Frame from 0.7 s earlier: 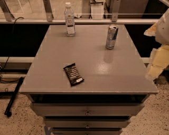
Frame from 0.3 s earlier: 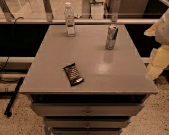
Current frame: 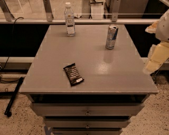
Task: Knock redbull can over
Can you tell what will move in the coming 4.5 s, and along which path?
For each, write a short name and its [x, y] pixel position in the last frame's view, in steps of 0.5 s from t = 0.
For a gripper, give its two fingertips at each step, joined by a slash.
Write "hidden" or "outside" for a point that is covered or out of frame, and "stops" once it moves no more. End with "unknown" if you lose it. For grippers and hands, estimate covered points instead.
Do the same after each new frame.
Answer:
silver and blue Red Bull can: [112, 37] [112, 37] [112, 37] [112, 37] [112, 37] [112, 37] [107, 38] [97, 41] [90, 41] [89, 39]
robot gripper: [146, 72]/[146, 30] [140, 57]/[149, 23] [132, 51]/[144, 22] [124, 48]/[135, 23] [115, 45]/[126, 25] [110, 47]/[119, 27] [105, 47]/[110, 26] [100, 47]/[102, 24] [100, 46]/[101, 23] [105, 45]/[106, 23]

